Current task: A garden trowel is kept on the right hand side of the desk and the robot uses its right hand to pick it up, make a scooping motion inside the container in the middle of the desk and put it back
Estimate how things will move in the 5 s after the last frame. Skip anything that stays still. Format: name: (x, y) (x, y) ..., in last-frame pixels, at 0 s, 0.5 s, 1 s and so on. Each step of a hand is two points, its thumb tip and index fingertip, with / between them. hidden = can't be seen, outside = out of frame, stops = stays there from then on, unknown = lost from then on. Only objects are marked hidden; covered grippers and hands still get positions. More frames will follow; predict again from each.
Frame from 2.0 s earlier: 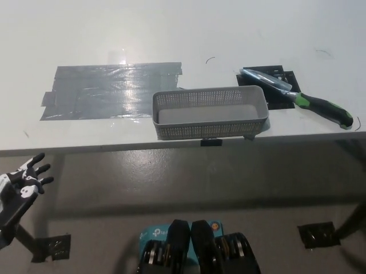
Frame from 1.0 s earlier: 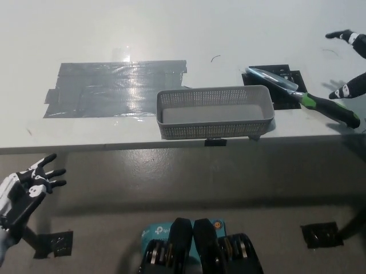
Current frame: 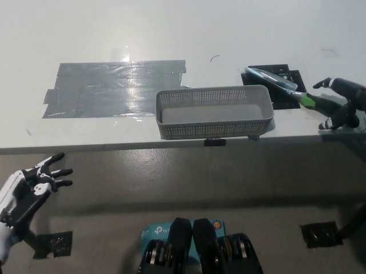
garden trowel with green and black handle: (300, 96) (297, 96) (294, 96) (292, 95) (292, 94) (296, 93) (298, 90) (303, 88) (307, 87) (349, 73) (346, 53)
left robot hand: (45, 166)/(63, 155) (53, 170)/(70, 156) (59, 170)/(77, 157) (66, 167)/(86, 155) (71, 163)/(92, 152) (74, 162)/(94, 151) (79, 164)/(101, 155) (83, 166)/(105, 155) (84, 170)/(106, 160) (81, 172)/(103, 162) (82, 174)/(103, 164)
right robot hand: (319, 127)/(313, 87) (314, 127)/(315, 92) (315, 114)/(312, 89) (315, 109)/(310, 88) (313, 105)/(307, 91) (312, 104)/(306, 92) (312, 105)/(308, 85) (321, 111)/(316, 90) (326, 112)/(324, 91) outside outside

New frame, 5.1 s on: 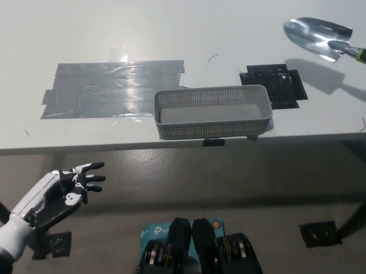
garden trowel with green and black handle: (344, 49) (310, 47) (313, 76) (311, 86) (296, 79) (301, 56) (293, 76) (293, 88) (278, 91) (245, 96) (226, 104)
left robot hand: (82, 174)/(104, 164) (82, 173)/(103, 163) (82, 173)/(103, 161) (83, 168)/(103, 155) (83, 166)/(104, 152) (85, 163)/(105, 149) (87, 157)/(109, 145) (92, 155)/(114, 145) (97, 153)/(120, 144) (101, 152)/(124, 144) (105, 156)/(127, 149)
right robot hand: outside (352, 64)/(346, 44) (361, 84)/(352, 66) (361, 92)/(349, 72) (343, 76)/(328, 59) (347, 46)/(332, 30) (335, 62)/(318, 49) (332, 72)/(317, 62) (311, 75)/(298, 63) (276, 83)/(264, 71) (257, 99)/(247, 86)

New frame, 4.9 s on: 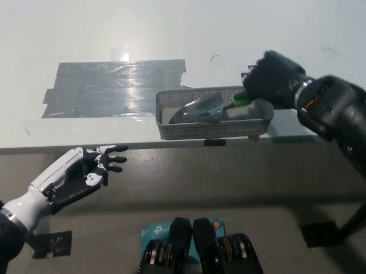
garden trowel with green and black handle: (225, 104) (228, 103) (232, 73) (281, 2) (324, 26) (322, 82) (314, 94) (310, 98) (310, 99) (308, 99) (305, 99)
left robot hand: (105, 155)/(127, 148) (105, 161)/(129, 155) (105, 169)/(128, 163) (102, 174)/(125, 168) (98, 178)/(121, 172) (97, 182)/(119, 174) (97, 183)/(119, 173) (97, 184)/(119, 174) (96, 185)/(119, 175) stops
right robot hand: (256, 96)/(244, 83) (263, 112)/(257, 95) (264, 101)/(258, 77) (314, 32)/(311, 6) (355, 52)/(354, 28) (351, 101)/(350, 82) (342, 115)/(339, 86) (336, 128)/(327, 85) outside outside (343, 192)/(337, 163)

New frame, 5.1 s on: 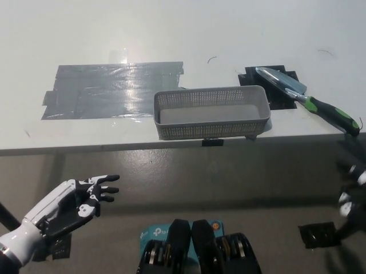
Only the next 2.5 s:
left robot hand: (97, 186)/(119, 177) (100, 187)/(121, 178) (101, 187)/(124, 178) (104, 187)/(126, 180) (105, 184)/(126, 175) (105, 182)/(126, 172)
right robot hand: (343, 192)/(337, 163) (340, 217)/(335, 190) (341, 216)/(337, 188) (340, 216)/(336, 186) (342, 207)/(336, 180) (340, 209)/(337, 179)

